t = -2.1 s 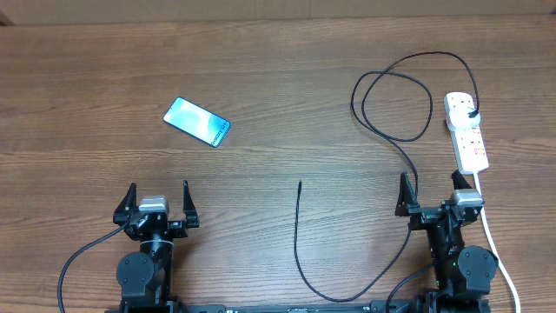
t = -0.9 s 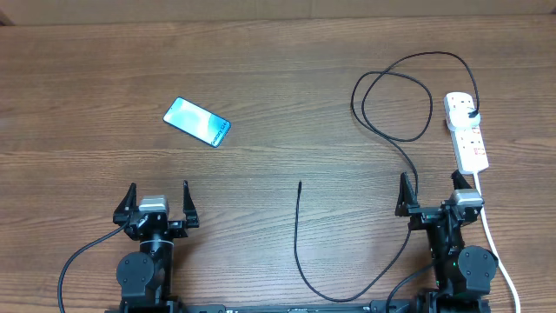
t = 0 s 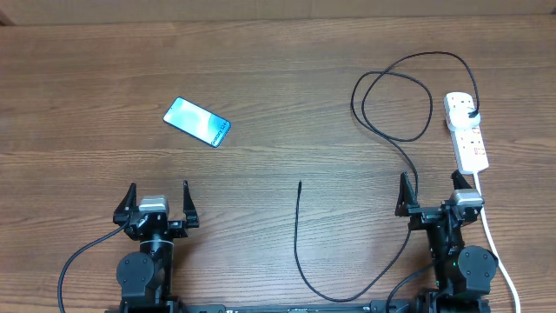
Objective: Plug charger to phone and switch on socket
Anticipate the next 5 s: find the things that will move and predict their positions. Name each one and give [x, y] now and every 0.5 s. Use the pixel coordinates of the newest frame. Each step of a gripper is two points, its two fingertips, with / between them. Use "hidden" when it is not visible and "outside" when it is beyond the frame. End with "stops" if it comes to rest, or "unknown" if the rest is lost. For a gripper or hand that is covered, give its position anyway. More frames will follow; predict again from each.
robot's left gripper: [135, 186]/[184, 184] [135, 186]/[184, 184] [135, 186]/[184, 184] [135, 186]/[183, 183] [130, 186]/[180, 183] [119, 181]/[173, 178] [123, 146]/[176, 147] [139, 127]/[187, 130] [154, 128]/[199, 131] [163, 135]/[206, 138] [164, 135]/[206, 137]

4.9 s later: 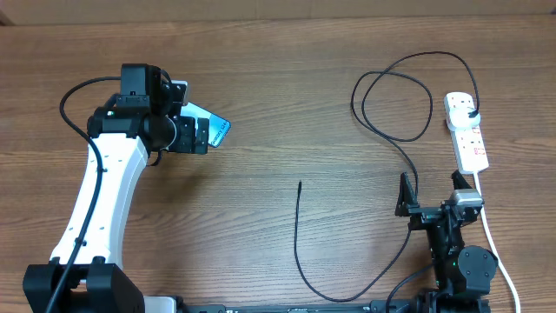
robot's left gripper: [164, 135]/[206, 138] [163, 140]/[205, 132] [181, 125]/[219, 106] [187, 118]/[222, 95] [187, 120]/[217, 91] [178, 123]/[201, 88] [176, 126]/[199, 94] [175, 133]/[199, 103] [179, 130]/[204, 101] [183, 133]/[207, 106] [186, 138]/[209, 111]

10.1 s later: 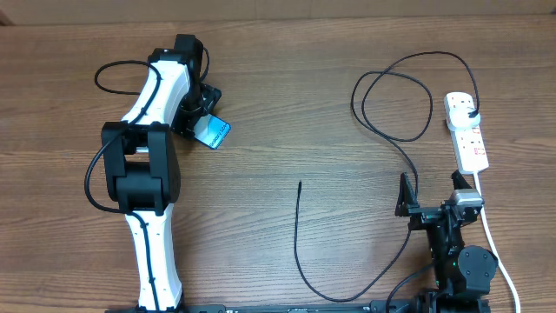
blue-screen smartphone: [198, 123] [199, 123] [199, 123] [199, 119] [203, 107] [226, 75] [251, 78] [260, 74] [263, 73] [262, 75] [256, 86]
robot's left gripper: [191, 139]/[209, 111] [192, 136]/[207, 113] [192, 135]/[206, 113] [191, 135]/[206, 113] [190, 114]/[207, 92] [224, 86]/[239, 59] [254, 93]/[264, 61] [263, 87]/[270, 53] [263, 87]/[270, 53] [263, 87]/[270, 53] [247, 99]/[260, 69]

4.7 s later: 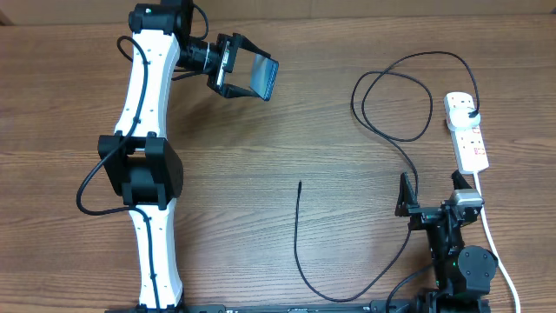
blue-screen smartphone: [261, 76] [253, 92] [247, 106] [243, 107] [244, 109] [245, 109] [245, 109] [249, 109] [267, 112] [295, 117] [327, 129]
robot's left gripper: [259, 90]/[268, 57] [243, 105]/[259, 78] [238, 116]/[259, 94] [233, 118]/[254, 97] [234, 118]/[255, 97] [235, 118]/[257, 97] [235, 118]/[257, 97] [238, 117]/[259, 96] [252, 119]/[272, 97] [286, 126]/[305, 103] [314, 136]/[333, 112]
robot's right gripper: [406, 175]/[453, 173] [406, 175]/[453, 173] [406, 175]/[453, 173] [406, 175]/[453, 173] [412, 170]/[461, 168] [420, 160]/[466, 161] [379, 126]/[409, 126] [358, 121]/[365, 148] [354, 124]/[361, 142] [335, 134]/[345, 145] [321, 136]/[340, 146]

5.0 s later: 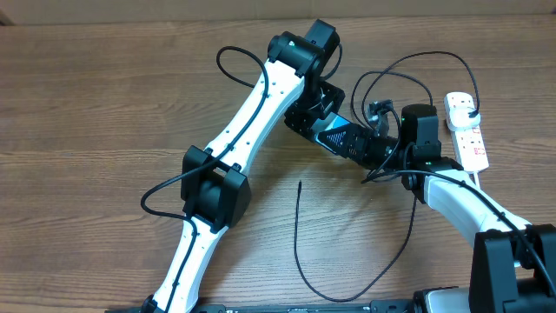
blue-screen smartphone: [327, 129] [327, 129] [329, 130] [334, 131] [336, 132] [337, 132] [338, 131] stops
robot's left gripper: [314, 136]/[333, 112] [316, 137]/[335, 113] [320, 138]/[339, 113] [324, 138]/[343, 113] [325, 138]/[343, 113] [327, 138]/[346, 113] stops
robot's right gripper: [321, 136]/[340, 146] [324, 129]/[344, 139] [327, 121]/[346, 135] [331, 122]/[344, 133] [332, 123]/[343, 132] [333, 124]/[342, 131] [334, 125]/[341, 131] [335, 125]/[341, 130] stops

